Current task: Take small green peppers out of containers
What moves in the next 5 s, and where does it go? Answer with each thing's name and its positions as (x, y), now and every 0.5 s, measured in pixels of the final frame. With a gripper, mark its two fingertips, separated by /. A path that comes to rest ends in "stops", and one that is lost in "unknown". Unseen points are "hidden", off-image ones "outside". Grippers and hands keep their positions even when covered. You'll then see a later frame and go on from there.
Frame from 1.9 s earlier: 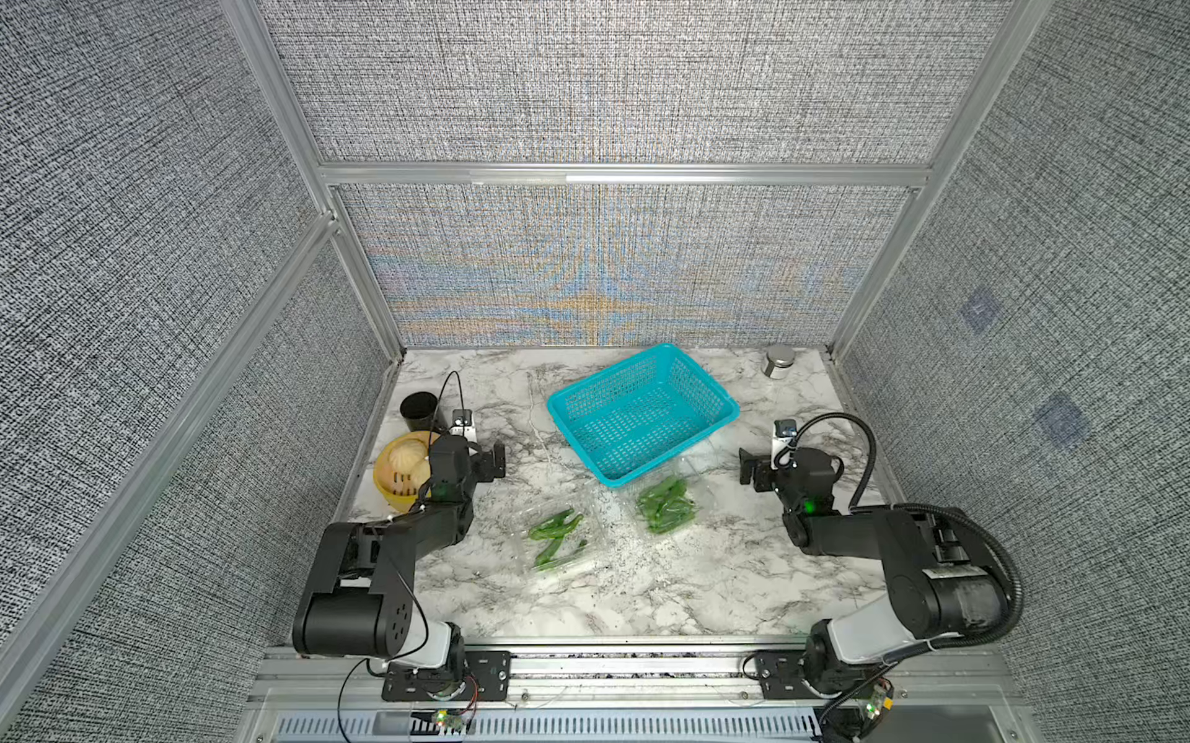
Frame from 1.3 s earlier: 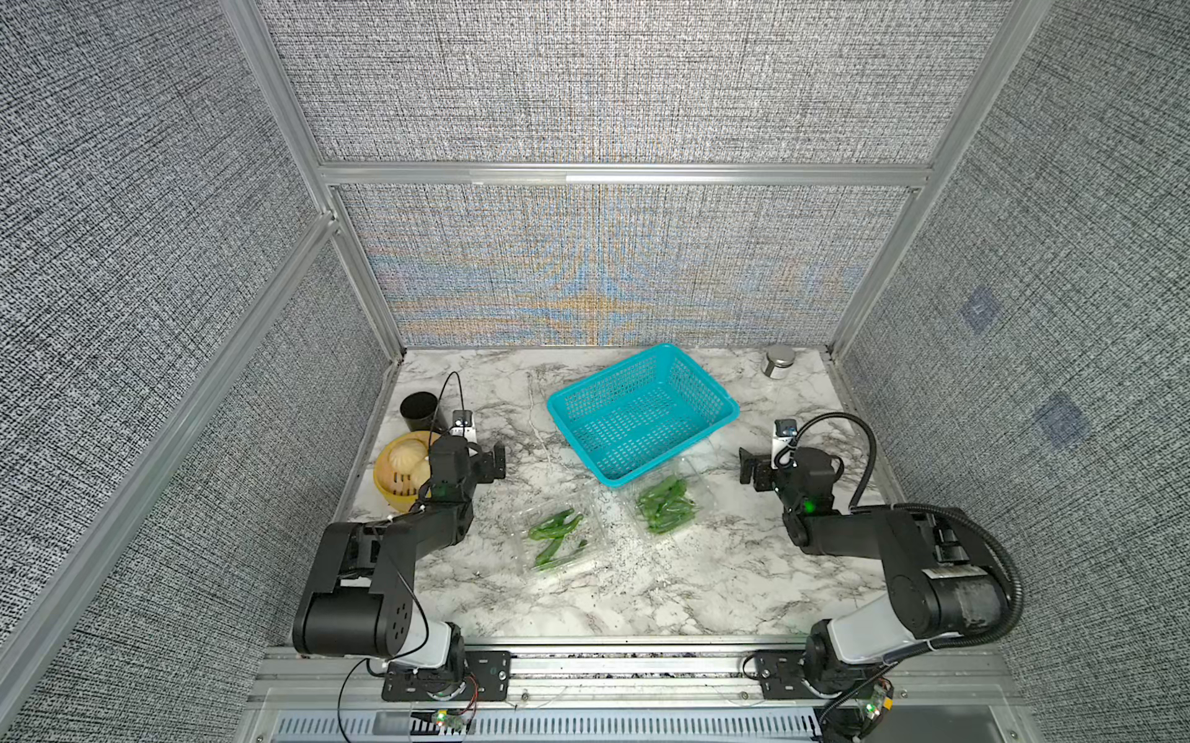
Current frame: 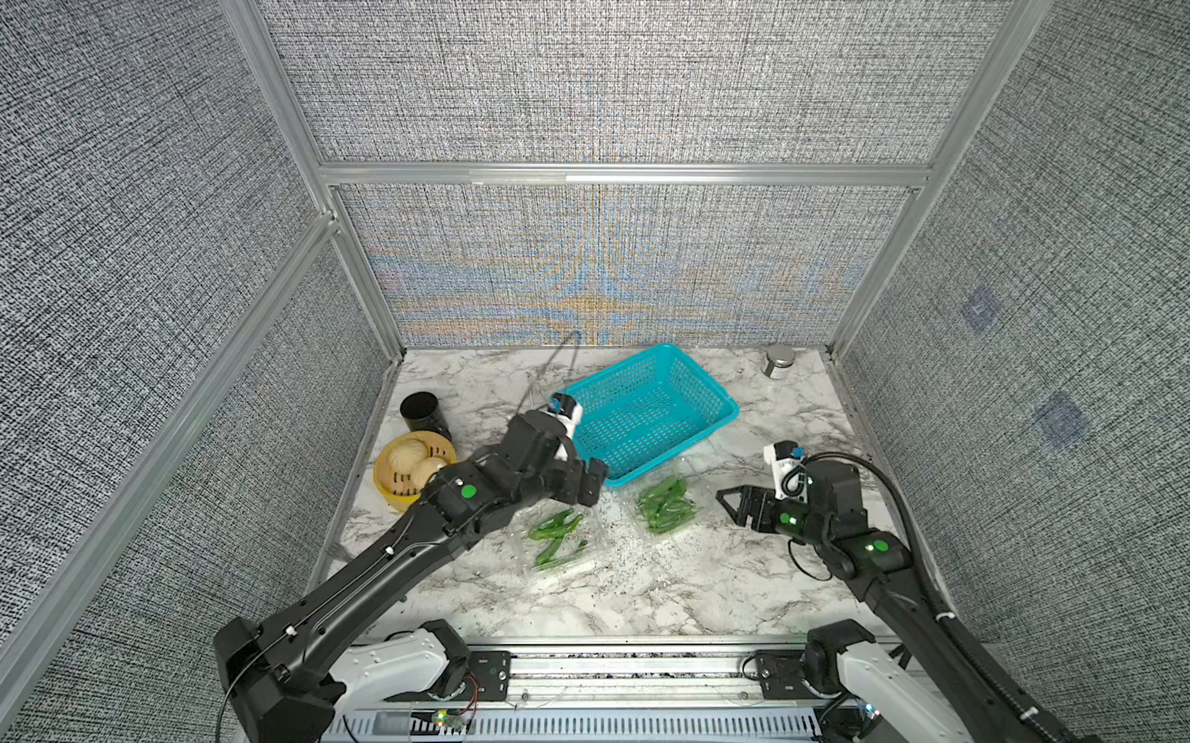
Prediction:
robot's left gripper: (557, 455)/(605, 468) (640, 491)/(686, 500) (663, 477)/(707, 488) (652, 478)/(694, 490) stops
robot's right gripper: (718, 494)/(745, 498) (708, 536)/(724, 544) (705, 531)/(718, 539) (702, 522)/(712, 528) (697, 514)/(704, 518) (700, 514)/(708, 519) (695, 509)/(705, 514) stops

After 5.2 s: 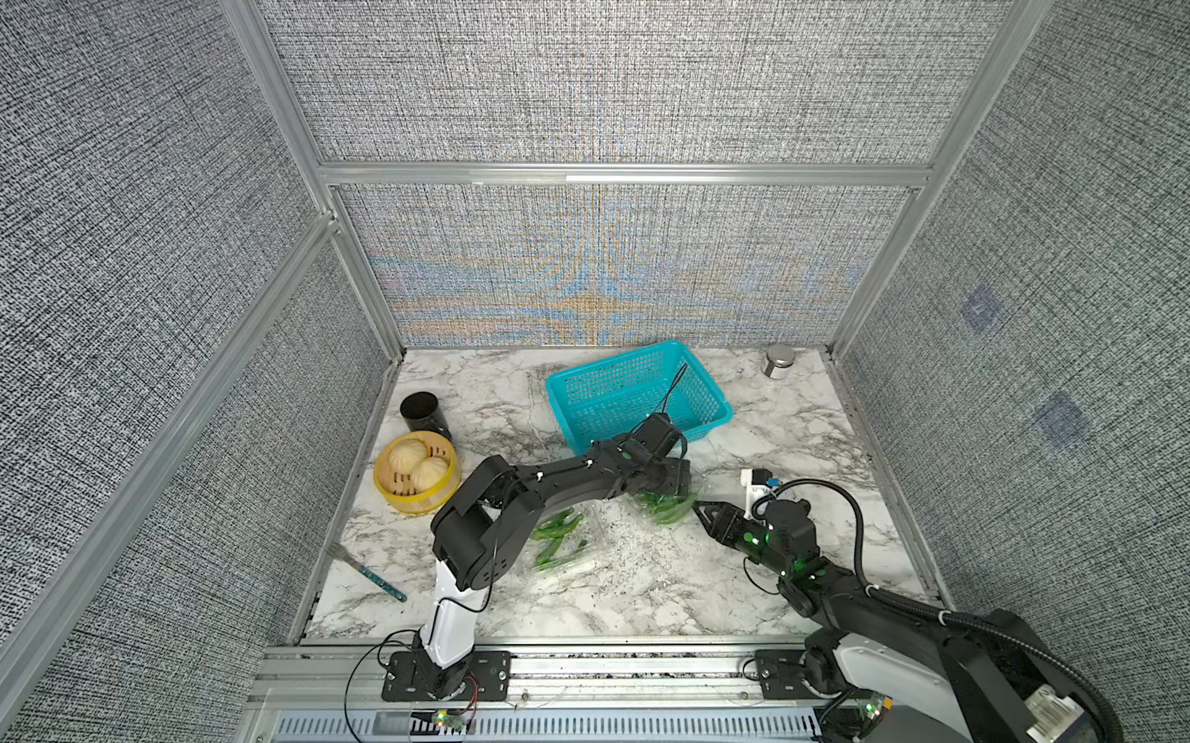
robot's left gripper: (655, 480)/(689, 483) (657, 480)/(691, 482) (661, 480)/(694, 482) (661, 480)/(694, 482) (660, 481)/(693, 482) (660, 480)/(693, 483) (650, 478)/(693, 488) (640, 480)/(684, 496) (643, 493)/(686, 517) stops

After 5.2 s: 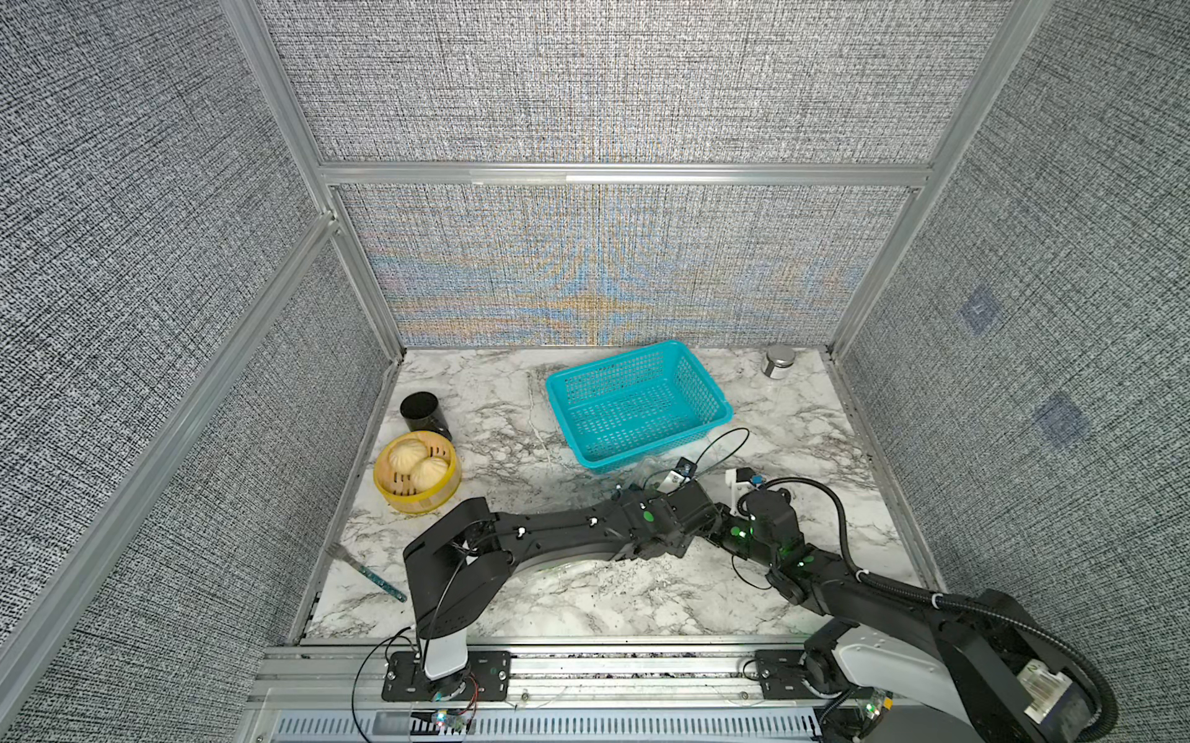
robot's left gripper: (639, 500)/(680, 524) (640, 504)/(684, 529) (639, 501)/(681, 527) (634, 493)/(676, 517) (638, 503)/(682, 531) (639, 504)/(683, 531) (647, 505)/(678, 527) (642, 499)/(663, 514) (640, 490)/(660, 504) (636, 497)/(674, 527) (648, 511)/(686, 539)
robot's right gripper: (685, 511)/(685, 511) (683, 514)/(683, 514) (686, 514)/(686, 514) (686, 517)/(686, 517) (684, 519)/(685, 519) (685, 519)/(685, 519) (684, 523)/(684, 523) (680, 525)/(680, 525) (686, 535)/(686, 535) stops

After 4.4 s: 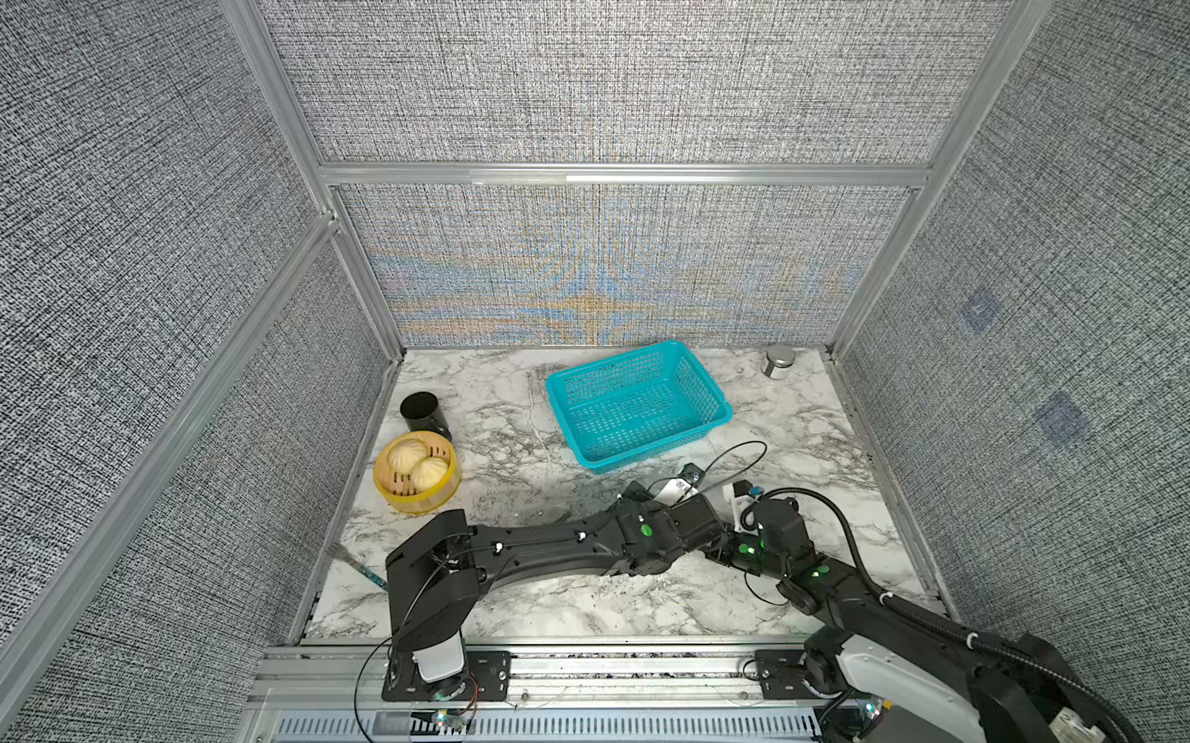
robot's left gripper: (635, 492)/(673, 520) (649, 511)/(688, 540) (646, 509)/(684, 535) (640, 513)/(687, 540) (632, 515)/(677, 540) (645, 516)/(673, 531) (650, 518)/(678, 534) (654, 500)/(668, 508) (640, 464)/(670, 482) (646, 449)/(689, 473) (642, 442)/(689, 466)
robot's right gripper: (689, 534)/(689, 534) (686, 534)/(686, 534) (688, 537)/(688, 537) (685, 532)/(685, 532) (685, 524)/(685, 524) (687, 527)/(687, 527) (689, 539)/(689, 539) (690, 546)/(690, 546) (693, 552)/(693, 552) (696, 540)/(715, 549) (700, 538)/(724, 548)

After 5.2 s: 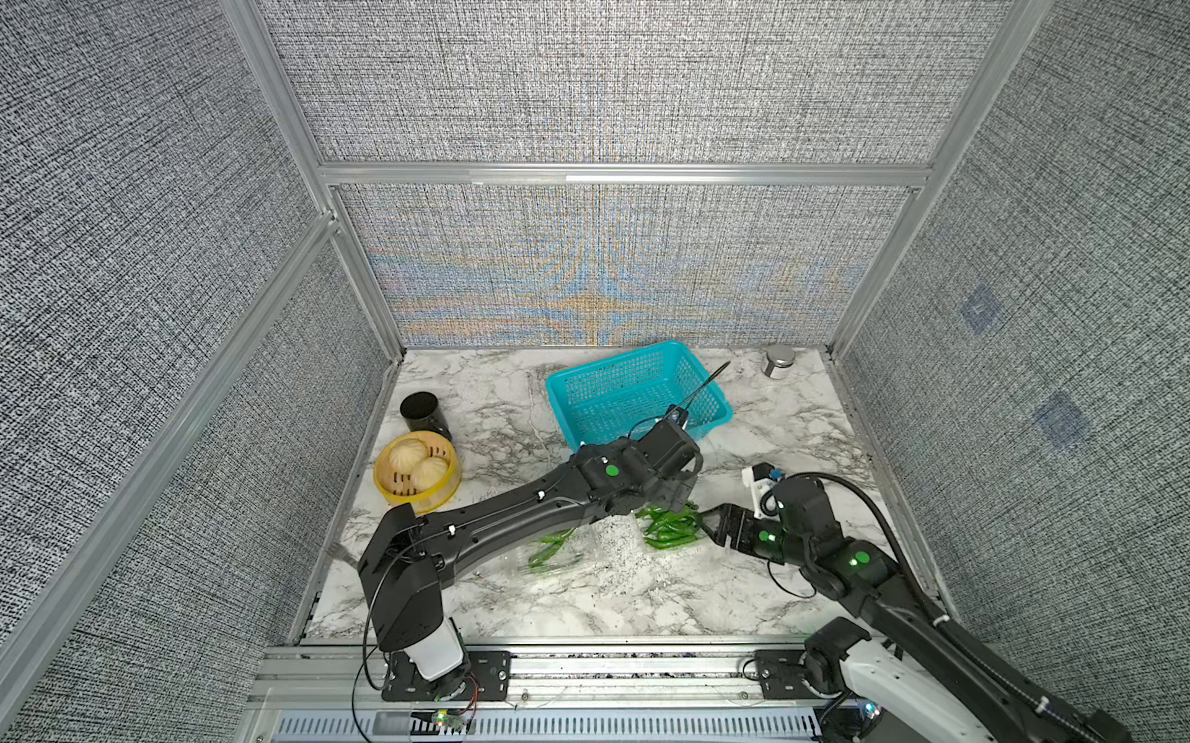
small green pepper: (666, 513) hidden hidden hidden (667, 411) hidden hidden hidden (593, 429) stops
small green pepper: (673, 511) hidden hidden hidden (673, 407) hidden hidden hidden (606, 425) stops
robot's left gripper: (637, 456)/(682, 480) (648, 502)/(681, 524) (662, 513)/(681, 526) (675, 513)/(677, 514) (676, 457)/(680, 459) (629, 375)/(634, 376) (615, 405)/(619, 406) (599, 424)/(625, 428) (579, 375)/(628, 383) (650, 479)/(688, 502) (673, 516)/(695, 532)

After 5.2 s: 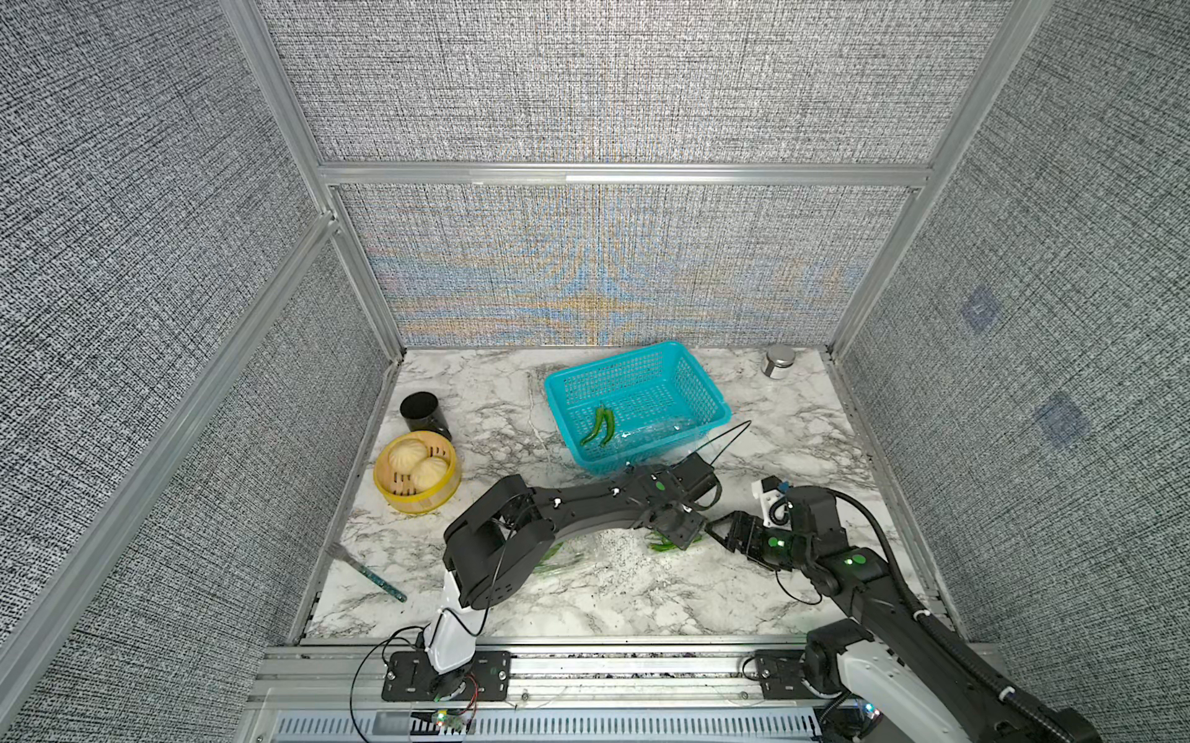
robot's left gripper: (668, 516)/(692, 534) (678, 518)/(685, 525) (678, 515)/(688, 525) (682, 519)/(685, 522) (670, 491)/(702, 517) (674, 521)/(703, 539) (683, 536)/(695, 543) (672, 523)/(693, 536) (656, 520)/(676, 536) (666, 525)/(668, 526) (653, 518)/(672, 534)

